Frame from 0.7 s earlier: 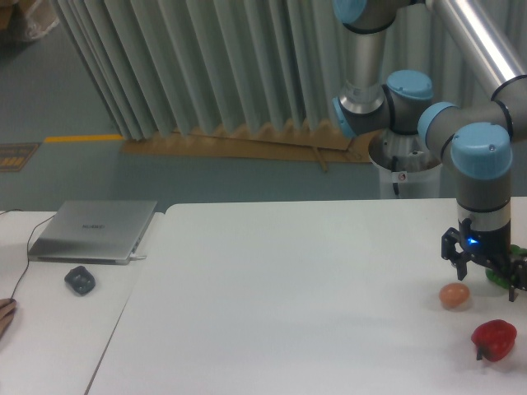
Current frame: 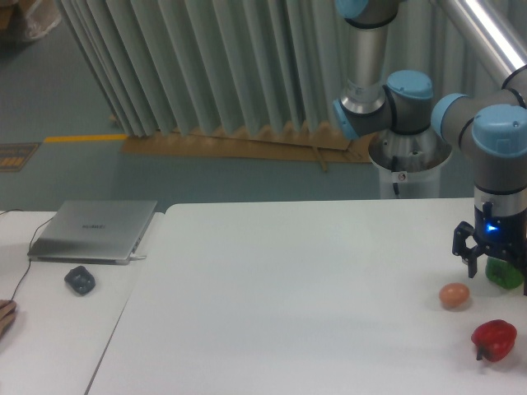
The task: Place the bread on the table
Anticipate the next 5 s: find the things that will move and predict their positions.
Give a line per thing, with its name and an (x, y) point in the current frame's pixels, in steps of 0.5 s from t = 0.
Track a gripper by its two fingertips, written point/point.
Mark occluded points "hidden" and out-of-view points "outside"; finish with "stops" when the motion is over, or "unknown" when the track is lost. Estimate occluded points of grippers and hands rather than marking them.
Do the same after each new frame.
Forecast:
gripper: outside/(477, 277) (525, 293)/(474, 275) outside/(475, 272) outside/(521, 262) outside outside outside outside outside outside outside

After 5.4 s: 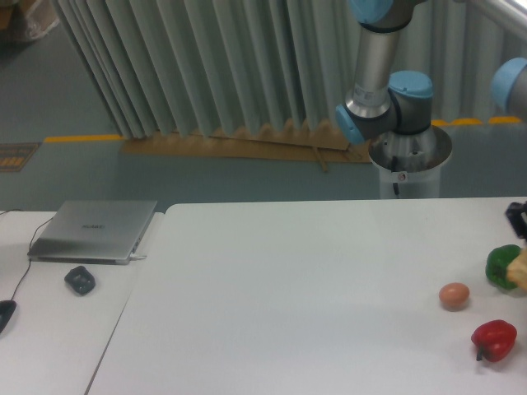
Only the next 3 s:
piece of golden bread: (524, 269) (474, 304) (440, 321) (445, 323) (457, 318) (461, 314) (462, 313)
gripper: outside/(524, 258) (477, 298)/(470, 296) (440, 312)/(434, 309) (465, 314)/(419, 296) (477, 306)/(428, 291) (465, 314)/(419, 299) (474, 311)/(426, 297)

